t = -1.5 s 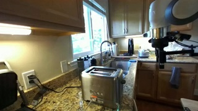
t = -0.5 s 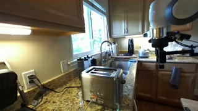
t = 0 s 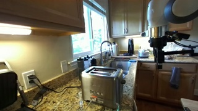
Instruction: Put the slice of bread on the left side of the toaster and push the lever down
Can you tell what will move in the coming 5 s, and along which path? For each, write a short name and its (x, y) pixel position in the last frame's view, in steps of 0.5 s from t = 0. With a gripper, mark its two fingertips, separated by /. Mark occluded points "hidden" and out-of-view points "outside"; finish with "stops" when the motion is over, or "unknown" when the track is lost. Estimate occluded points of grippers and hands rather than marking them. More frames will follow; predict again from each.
gripper: (156, 62)/(159, 68) (152, 62)/(154, 69) (149, 64)/(148, 72) (141, 70)/(138, 80) (135, 73)/(132, 83) (135, 73)/(132, 83) (130, 78)/(127, 90) (118, 88)/(112, 102) (110, 93)/(102, 108) (108, 102)/outside (105, 110)/outside

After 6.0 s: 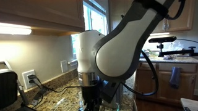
slice of bread: hidden hidden hidden (100, 108) (98, 91) (95, 74) (96, 65) (98, 63) (101, 66) (104, 70) (105, 71)
gripper: outside outside outside (95, 101)/(94, 104) (93, 84)/(91, 85) (91, 69)/(89, 70) (92, 58)/(91, 59) (95, 58)/(94, 58) (98, 64)/(97, 64) (99, 66)/(98, 67) (101, 67)/(99, 69)

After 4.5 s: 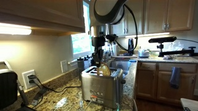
gripper: (99, 66)/(98, 67) (101, 67)/(99, 69) (102, 67)/(98, 71) (106, 64)/(102, 69) (112, 56)/(108, 60) (120, 53)/(115, 56) (129, 53)/(124, 56) (129, 54)/(125, 57) (130, 56)/(126, 60) (134, 60)/(130, 65) (135, 68)/(132, 72)

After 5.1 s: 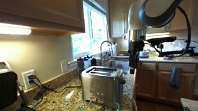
black toaster lever: (123, 82) (123, 82) (123, 82) (123, 82) (123, 82) (123, 82) (123, 84) (123, 85) (123, 87) (123, 90) (123, 91)
gripper: (135, 69)/(132, 73) (133, 73)/(131, 78) (129, 78)/(128, 81) (125, 82)/(125, 82) (124, 79)/(123, 79) (124, 78)/(124, 79) (125, 83)/(125, 83) (125, 84)/(125, 85) (123, 86)/(123, 87) (123, 90)/(123, 91) (123, 91)/(123, 91)

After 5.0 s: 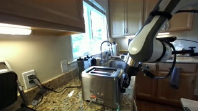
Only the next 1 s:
gripper: (123, 91)/(123, 91) (124, 90)/(124, 90) (128, 81)/(128, 81)

